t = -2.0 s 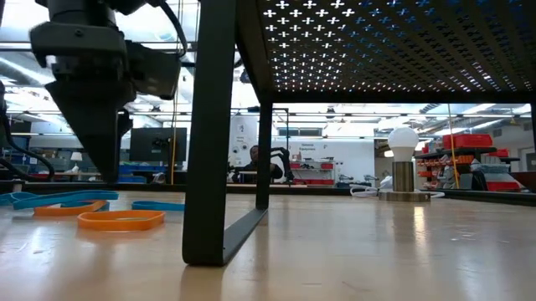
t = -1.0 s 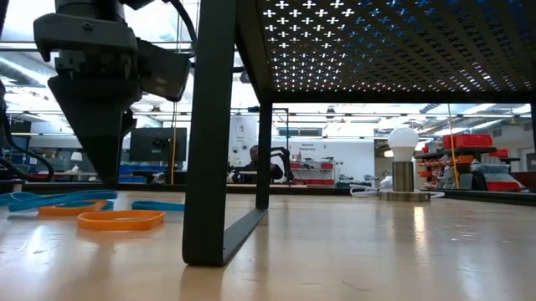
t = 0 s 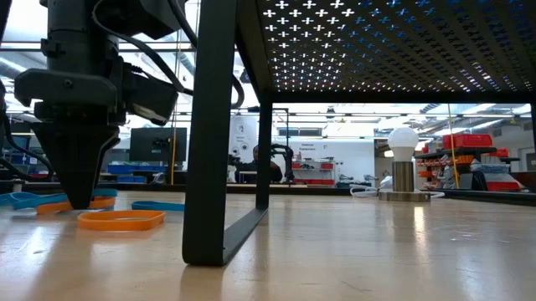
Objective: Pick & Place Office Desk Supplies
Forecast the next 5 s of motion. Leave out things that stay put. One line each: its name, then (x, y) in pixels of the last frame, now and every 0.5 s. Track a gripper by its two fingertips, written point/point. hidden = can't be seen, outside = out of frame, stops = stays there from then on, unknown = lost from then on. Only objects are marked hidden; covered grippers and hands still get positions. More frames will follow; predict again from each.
blue rubber band: (64, 198) (66, 198) (69, 198) (69, 199) (69, 198) (71, 183) (65, 128) hidden hidden hidden hidden
black robot gripper: (80, 209)/(85, 207) (76, 207)/(87, 203) (98, 189)/(106, 186) (93, 196)/(101, 194) (91, 201)/(99, 199) (91, 181)/(97, 180) (59, 118)/(66, 116) outside outside outside outside

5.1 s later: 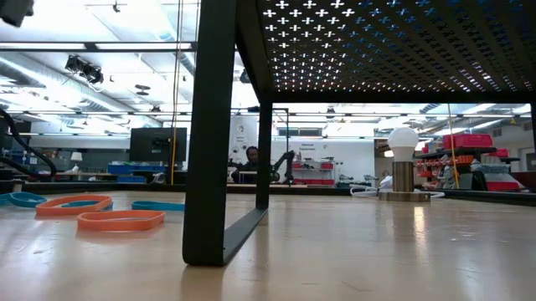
blue rubber band: hidden hidden hidden hidden (13, 199) (25, 199) (46, 199) (12, 214) stops
orange rubber band: (74, 205) (74, 205) (74, 205) (74, 205) (77, 204) (100, 205) (136, 206) stops
orange rubber band: (121, 220) (121, 220) (121, 220) (121, 220) (121, 220) (121, 220) (121, 220) (49, 229) stops
blue rubber band: (87, 206) (87, 206) (87, 206) (87, 206) (87, 206) hidden hidden (101, 207) stops
black plastic basket: hidden hidden hidden hidden (38, 180) (46, 179) (60, 179) (30, 176) stops
black robot gripper: outside outside outside outside (52, 181)/(85, 177) (71, 176)/(100, 174) (102, 169)/(124, 170) (40, 125)/(85, 151) (149, 173)/(155, 171) (153, 189)/(166, 188) (160, 198)/(173, 196)

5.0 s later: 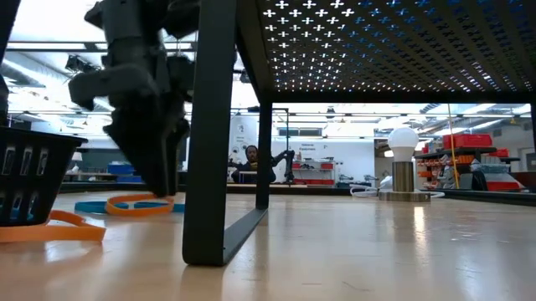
orange rubber band: (140, 205) (140, 206) (140, 205) (139, 205) (153, 188) (94, 103) (18, 118) (4, 163) stops
black robot gripper: (160, 198)/(173, 196) (160, 189)/(169, 187) (161, 195)/(169, 193) (161, 201)/(168, 198) (164, 180)/(170, 178) (102, 95)/(108, 93) (21, 88)/(24, 84) (4, 115)/(25, 116) (23, 120)/(73, 130) (109, 136)/(129, 139) (119, 153)/(133, 154)

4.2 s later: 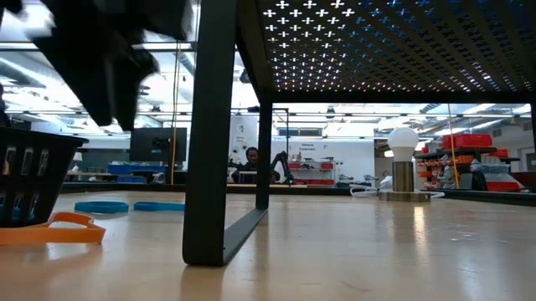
blue rubber band: (161, 206) (163, 206) (165, 206) (167, 206) (167, 206) (167, 206) (167, 206) (169, 206) (137, 168) (80, 104) hidden
black robot gripper: (104, 125)/(127, 130) (113, 142)/(131, 145) (122, 159)/(134, 160) (131, 176)/(137, 175) (116, 115)/(122, 114) (149, 143)/(161, 144) (171, 194)/(186, 191) (175, 215)/(186, 211) (150, 176)/(158, 173) (106, 110)/(114, 108) outside

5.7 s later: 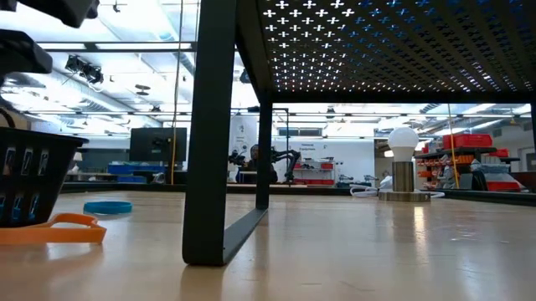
blue rubber band: (12, 214) (12, 214) (18, 211) (23, 212) stops
orange rubber band: (3, 167) (3, 167) (9, 198) stops
orange rubber band: (49, 229) (49, 229) (72, 225) (70, 227) (69, 227) stops
blue rubber band: (10, 197) (10, 197) (20, 207) (27, 207) stops
blue rubber band: (108, 207) (108, 207) (108, 207) (108, 207) (108, 207) (108, 208) (138, 146) (59, 121) (18, 157) (21, 192) (25, 204)
black plastic basket: (30, 176) (30, 176) (46, 176) stops
black robot gripper: (0, 109)/(0, 110) (0, 116)/(0, 117) (90, 154)/(113, 158) (119, 162)/(135, 162) (106, 209)/(121, 206) (111, 208)/(117, 207) (125, 135)/(131, 133) (50, 99)/(56, 98) (0, 117)/(3, 117) (0, 115)/(28, 116) (46, 167)/(67, 166)

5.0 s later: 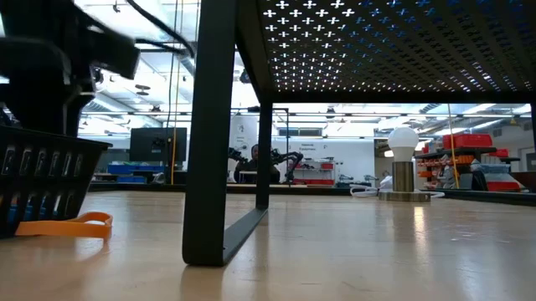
black robot gripper: (46, 167)/(67, 166) (32, 199)/(52, 195) (37, 190)/(55, 187) (46, 171)/(64, 170) (21, 201)/(40, 197) (40, 199)/(57, 196) (35, 205)/(42, 203) (51, 160)/(57, 159) (66, 116)/(72, 114) outside outside

